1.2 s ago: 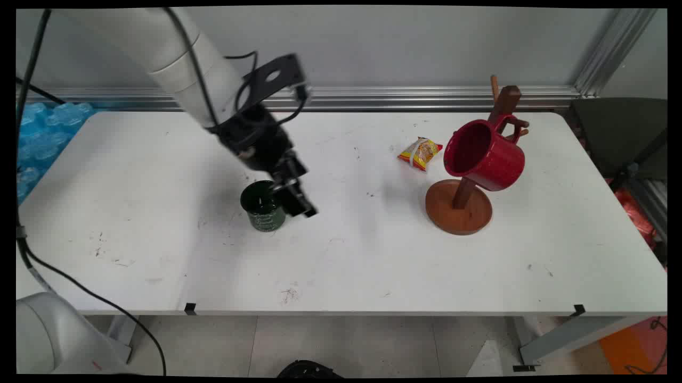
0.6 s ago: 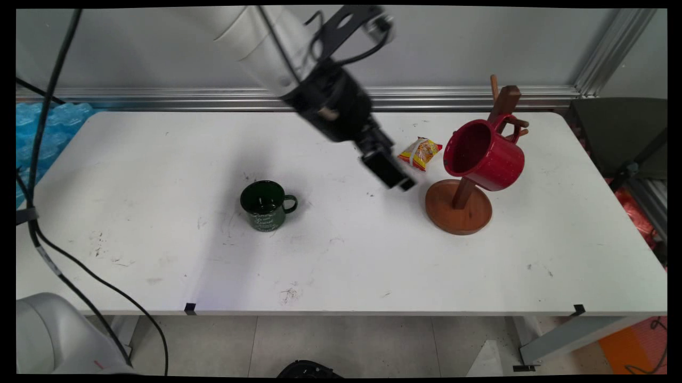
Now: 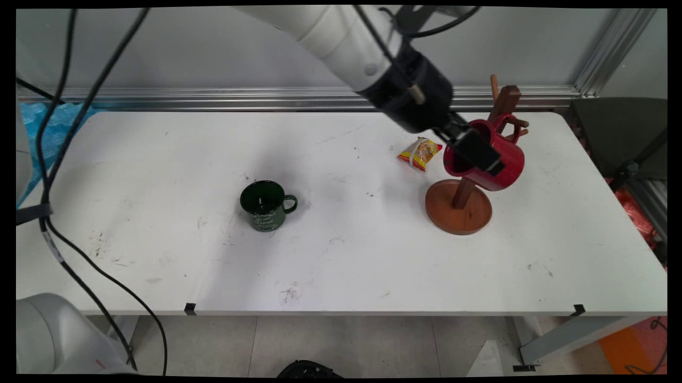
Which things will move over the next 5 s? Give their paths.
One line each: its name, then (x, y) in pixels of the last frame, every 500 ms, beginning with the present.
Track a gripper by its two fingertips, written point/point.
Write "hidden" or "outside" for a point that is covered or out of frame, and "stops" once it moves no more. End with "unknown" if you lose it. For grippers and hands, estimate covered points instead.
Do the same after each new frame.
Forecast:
red mug: (485, 153) (485, 153) (485, 153) (487, 152) (487, 151) (479, 154) (471, 156) (449, 154) (377, 132) (337, 116) (313, 118)
robot gripper: (499, 169)/(487, 162) (527, 171)/(500, 159) (531, 173)/(491, 155) (520, 168)/(496, 158) (509, 164)/(499, 161) (498, 168)/(488, 165) (486, 172)/(478, 168) (460, 171)/(452, 167) (379, 150)/(374, 145) (333, 136)/(331, 130) (306, 138)/(305, 131)

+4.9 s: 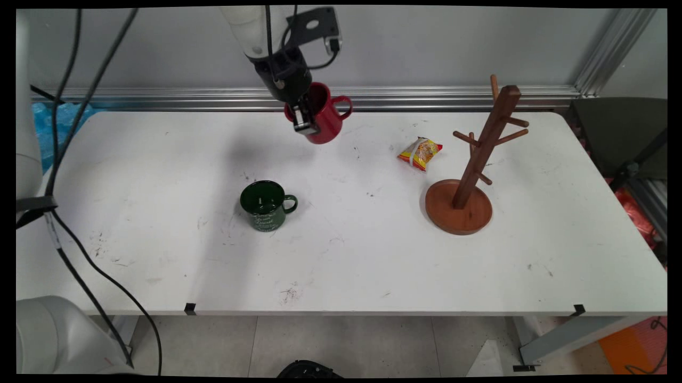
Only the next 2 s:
red mug: (317, 113) (304, 132) (293, 151) (287, 160) (287, 163)
robot gripper: (310, 133)/(309, 127) (295, 150)/(296, 143) (283, 167)/(285, 160) (279, 179)/(281, 165) (278, 187)/(282, 164)

